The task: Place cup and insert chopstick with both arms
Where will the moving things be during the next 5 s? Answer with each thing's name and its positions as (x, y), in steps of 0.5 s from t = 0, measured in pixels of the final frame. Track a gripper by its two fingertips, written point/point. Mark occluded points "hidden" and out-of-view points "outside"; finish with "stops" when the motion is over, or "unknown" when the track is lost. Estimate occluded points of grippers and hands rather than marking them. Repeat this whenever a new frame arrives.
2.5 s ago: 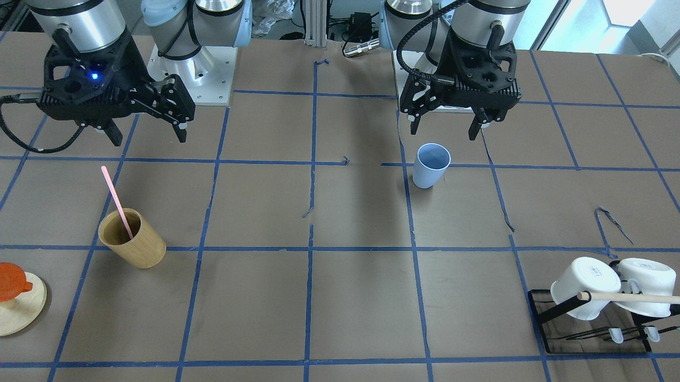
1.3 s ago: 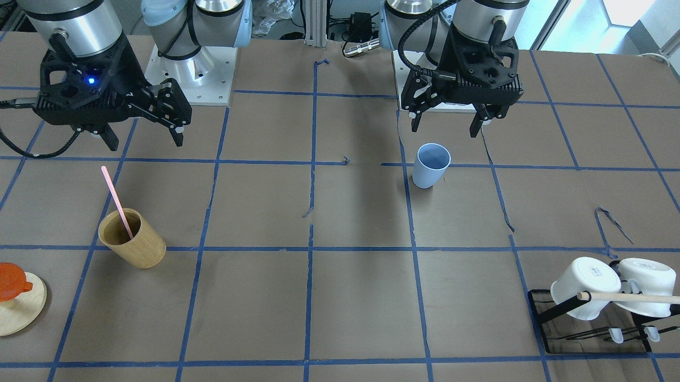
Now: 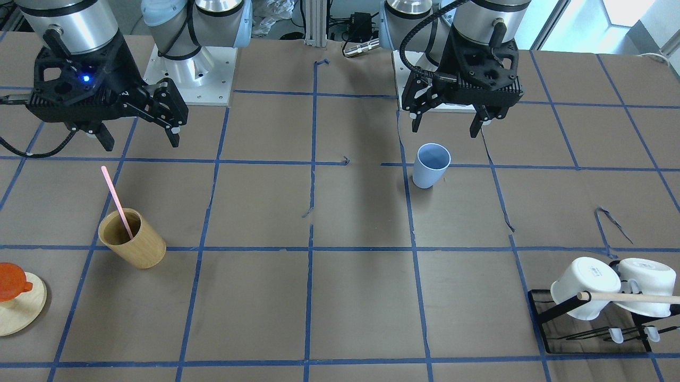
light blue cup: (430, 166) (430, 166) (430, 166) (430, 166) (430, 167) (421, 182) (411, 198) (392, 221) (343, 266) (319, 287) (312, 291)
robot's left gripper: (470, 134)/(417, 129) (469, 134)/(416, 130) (459, 142)/(411, 139) (442, 158)/(402, 156) (432, 156)/(398, 156) (420, 159)/(409, 159) (421, 176)/(419, 176) (380, 210)/(378, 210) (326, 259)/(324, 260) (298, 281)/(296, 282) (307, 281)/(289, 285)
robot's right gripper: (174, 144)/(114, 147) (172, 145)/(111, 148) (130, 151)/(71, 156) (122, 164)/(66, 169) (125, 169)/(74, 174) (129, 173)/(82, 178) (125, 180)/(84, 183) (122, 183)/(97, 186) (120, 184)/(106, 185) (116, 183)/(109, 184) (114, 183)/(109, 183)

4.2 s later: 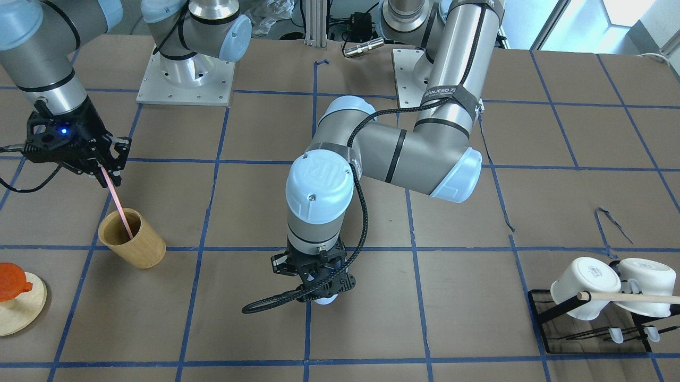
light blue cup: (323, 284) (316, 289) (309, 293) stops
pink chopstick: (122, 213) (121, 213) (119, 212) (104, 200) (109, 194) (185, 197) (258, 222) (285, 243) (300, 261) (299, 264) (298, 267)
robot's left gripper: (310, 272)/(308, 273) (297, 283)/(293, 284) (326, 274)/(293, 280) (371, 214)/(320, 217) (395, 142)/(347, 141) (438, 132)/(388, 128) (471, 131)/(420, 124) (471, 126)/(419, 120) stops
robot's right gripper: (119, 183)/(107, 185) (116, 183)/(109, 184) (111, 180)/(106, 181) (80, 154)/(75, 154) (90, 154)/(84, 155) (176, 158)/(170, 159) (256, 183)/(250, 184) (287, 209)/(282, 210) (296, 227)/(291, 228) (301, 241)/(294, 241) (304, 238)/(254, 242)

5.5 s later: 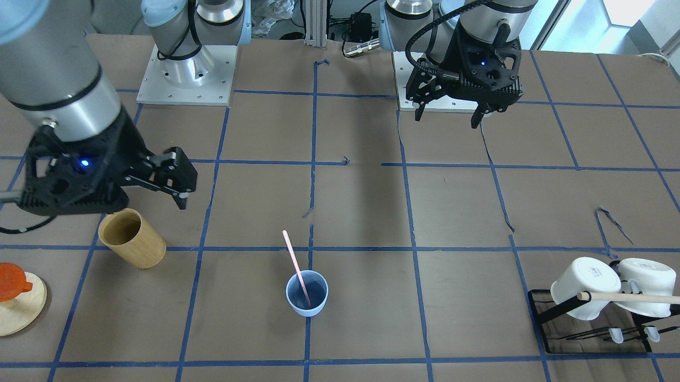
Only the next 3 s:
robot's right gripper: (184, 202)/(119, 206) (172, 129)/(113, 132) (176, 133)/(116, 138) (175, 144)/(114, 150) (173, 155)/(111, 161) (167, 160)/(105, 163) (170, 155)/(109, 155)

